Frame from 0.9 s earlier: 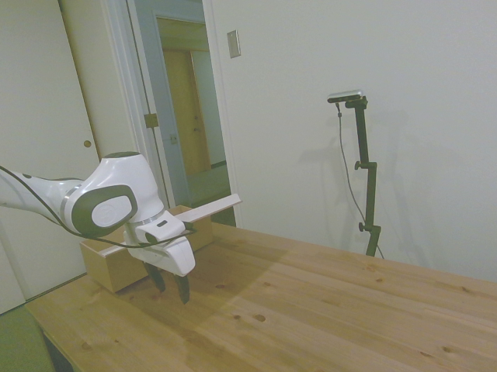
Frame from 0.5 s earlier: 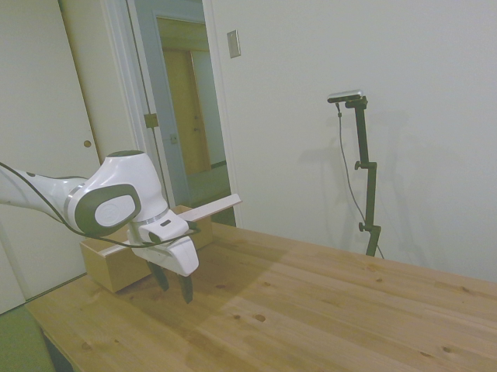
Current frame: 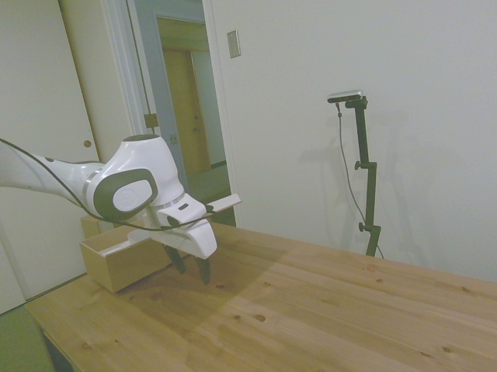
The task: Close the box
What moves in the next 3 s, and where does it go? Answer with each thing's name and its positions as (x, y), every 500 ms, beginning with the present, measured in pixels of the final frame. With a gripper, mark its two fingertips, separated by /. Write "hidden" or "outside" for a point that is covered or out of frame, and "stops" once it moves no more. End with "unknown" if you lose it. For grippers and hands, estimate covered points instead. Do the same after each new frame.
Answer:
gripper: (206, 282)/(184, 272) (229, 265)/(205, 257) (219, 254)/(194, 249) (208, 241)/(184, 238) (189, 214)/(165, 214) (165, 216)/(143, 217) (172, 212)/(150, 213)

